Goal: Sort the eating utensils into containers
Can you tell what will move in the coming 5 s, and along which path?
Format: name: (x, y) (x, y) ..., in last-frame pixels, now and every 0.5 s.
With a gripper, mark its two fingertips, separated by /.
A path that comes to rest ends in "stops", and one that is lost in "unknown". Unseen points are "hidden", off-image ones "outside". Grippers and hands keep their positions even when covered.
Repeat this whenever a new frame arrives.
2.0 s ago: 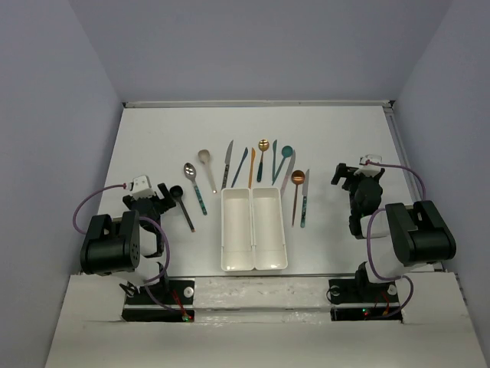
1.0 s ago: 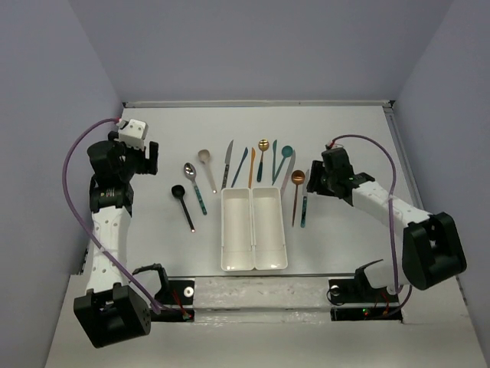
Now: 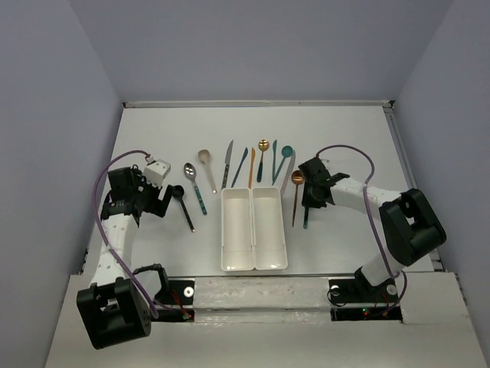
steel knife with green handle: (308, 199) (302, 179) (266, 219) (268, 225) (270, 231) (272, 235) stops
copper spoon: (296, 195) (296, 195) (296, 195) (296, 195) (296, 195) (296, 195) (296, 195) (295, 195) (300, 199) (275, 211) (250, 223)
left gripper: (171, 186)/(151, 181) (170, 186)/(150, 182) (171, 191)/(151, 186) (171, 192)/(151, 186) (171, 193)/(151, 187) (171, 194)/(151, 188) (170, 193)/(151, 188) (170, 195)/(150, 189) (170, 197)/(150, 191) (168, 180)/(147, 176) (165, 163)/(145, 162)
right gripper: (305, 205)/(310, 206) (298, 198)/(303, 199) (266, 235)/(271, 235) (280, 217)/(290, 219) (295, 200)/(309, 203) (302, 190)/(318, 194) (298, 195)/(313, 198) (293, 198)/(305, 200) (297, 205)/(302, 205) (272, 218)/(278, 219) (248, 232)/(253, 232)

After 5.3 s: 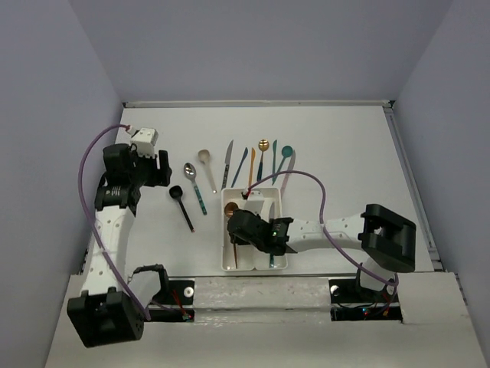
black spoon: (183, 206) (183, 206) (181, 206) (195, 203) (219, 198) (229, 216) (234, 222) (235, 234) (234, 239) stops
left gripper: (164, 152)/(143, 152) (185, 186)/(167, 186) (184, 201)/(175, 201) (198, 199)/(194, 197) (224, 195)/(220, 191) (234, 212)/(230, 208) (239, 213)/(232, 208) (238, 211)/(230, 205) (211, 172)/(199, 162) (180, 167)/(163, 163) (178, 168)/(160, 165)
right gripper: (231, 241)/(237, 241) (227, 235)/(243, 239) (230, 230)/(246, 234) (244, 227)/(259, 231) (263, 223)/(278, 228) (267, 224)/(282, 229) (269, 225)/(285, 230) (275, 217)/(291, 223) (279, 182)/(295, 187) (278, 179)/(295, 181) (287, 185)/(296, 187)

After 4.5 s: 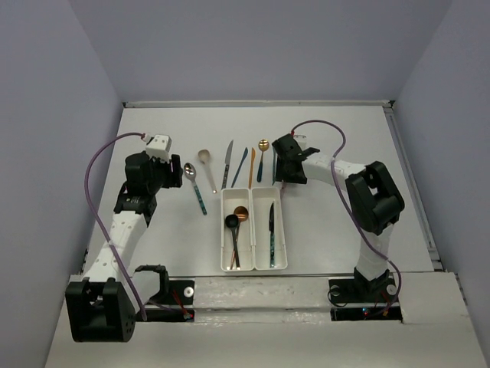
steel knife with pink handle: (288, 175) (293, 179) (299, 180) (284, 207) (264, 231) (260, 233) stops
silver spoon with green handle: (195, 187) (195, 187) (195, 187) (195, 187) (195, 187) (195, 187) (194, 187) (184, 186) (215, 186) (233, 214) (235, 222)
left gripper: (178, 169)/(161, 166) (178, 168)/(160, 164) (177, 168)/(158, 165) (177, 170)/(159, 167) (185, 180)/(168, 178) (198, 190)/(182, 188) (197, 189)/(192, 189) (186, 188)/(181, 188) (217, 189)/(213, 186) (235, 215)/(232, 211) (238, 222)/(234, 219)
right gripper: (278, 180)/(295, 182) (287, 186)/(296, 187) (296, 194)/(301, 195) (281, 222)/(286, 222) (260, 238)/(273, 240) (256, 238)/(272, 241) (260, 237)/(275, 240) (265, 234)/(280, 238) (267, 231)/(282, 236) stops

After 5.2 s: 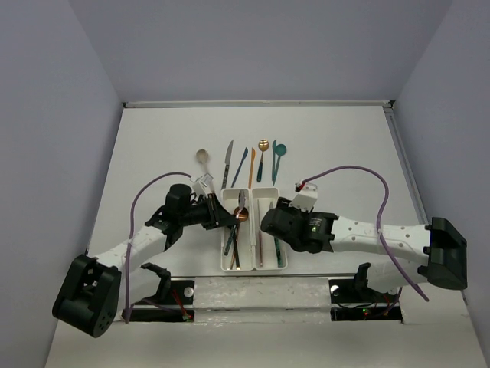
silver spoon with green handle: (235, 222) (243, 232) stops
teal plastic spoon: (279, 163) (279, 163) (279, 163) (279, 163) (280, 163) (279, 169) (255, 200) (238, 225) (235, 234) (234, 239) (234, 239)
teal plastic knife: (274, 159) (274, 159) (274, 159) (272, 159) (263, 155) stops
left gripper: (237, 222)/(234, 219) (239, 222)/(231, 215) (237, 196)/(224, 188) (198, 163)/(182, 156) (193, 169)/(176, 165) (193, 173)/(177, 169) (195, 180)/(179, 178) (199, 184)/(183, 182) (209, 176)/(193, 175) (213, 170)/(201, 169) (213, 176)/(208, 175)
right gripper: (266, 230)/(282, 235) (269, 230)/(284, 235) (288, 174)/(303, 181) (271, 162)/(286, 165) (273, 166)/(286, 167) (276, 173)/(281, 174) (255, 209)/(260, 210) (238, 237)/(247, 238) (236, 235)/(249, 238) (237, 236)/(253, 240) (248, 234)/(263, 238)

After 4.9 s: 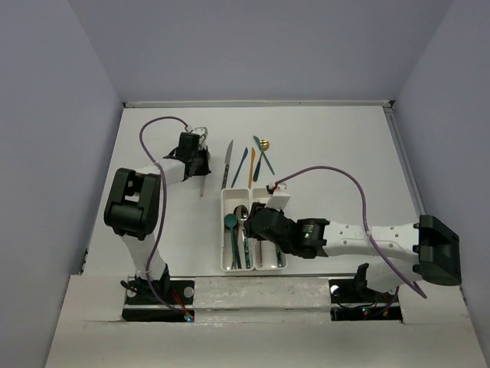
beige spoon: (205, 172) (224, 189) (235, 213) (240, 226) (241, 230) stops
left gripper: (208, 173)/(204, 173) (230, 188)/(227, 184) (243, 211)/(239, 208) (246, 216)/(237, 209) (246, 213)/(232, 204) (241, 202)/(227, 192) (234, 188)/(219, 177) (223, 173)/(208, 163) (200, 164)/(183, 161) (198, 166)/(181, 164) (197, 167)/(180, 165)
right gripper: (247, 235)/(262, 238) (252, 232)/(267, 236) (259, 231)/(274, 236) (260, 230)/(275, 234) (260, 229)/(275, 234) (262, 224)/(278, 228) (267, 215)/(282, 219) (270, 202)/(286, 205) (268, 158)/(284, 161) (263, 162)/(276, 160) (262, 162)/(270, 160)

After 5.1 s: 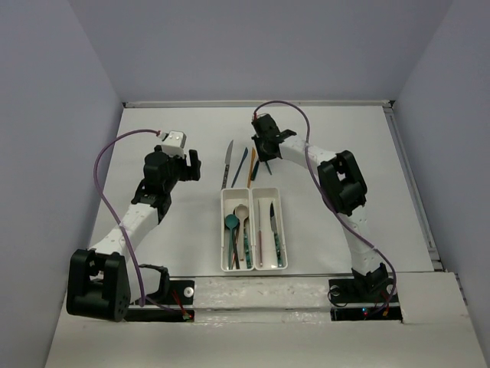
teal plastic knife: (263, 155) (272, 167) (273, 194) (270, 227) (263, 231) stops
steel knife with dark handle: (227, 166) (227, 166) (227, 166) (227, 166) (227, 165) (221, 164) (209, 160) (210, 146) (212, 132) (225, 138) (246, 153)
left gripper: (197, 167)/(180, 165) (201, 172)/(185, 169) (209, 178)/(194, 174) (221, 178)/(206, 175) (226, 176)/(215, 174) (219, 173)/(214, 171) (207, 171)/(202, 169) (210, 159)/(205, 158) (213, 148)/(208, 146) (217, 150)/(207, 143) (223, 157)/(203, 143)
right gripper: (263, 160)/(268, 159) (271, 178)/(277, 176) (273, 210)/(278, 209) (269, 236)/(277, 237) (268, 233)/(282, 237) (271, 231)/(285, 235) (265, 224)/(279, 227) (238, 202)/(253, 204) (211, 179)/(227, 180) (222, 180)/(232, 180) (245, 187)/(251, 188)

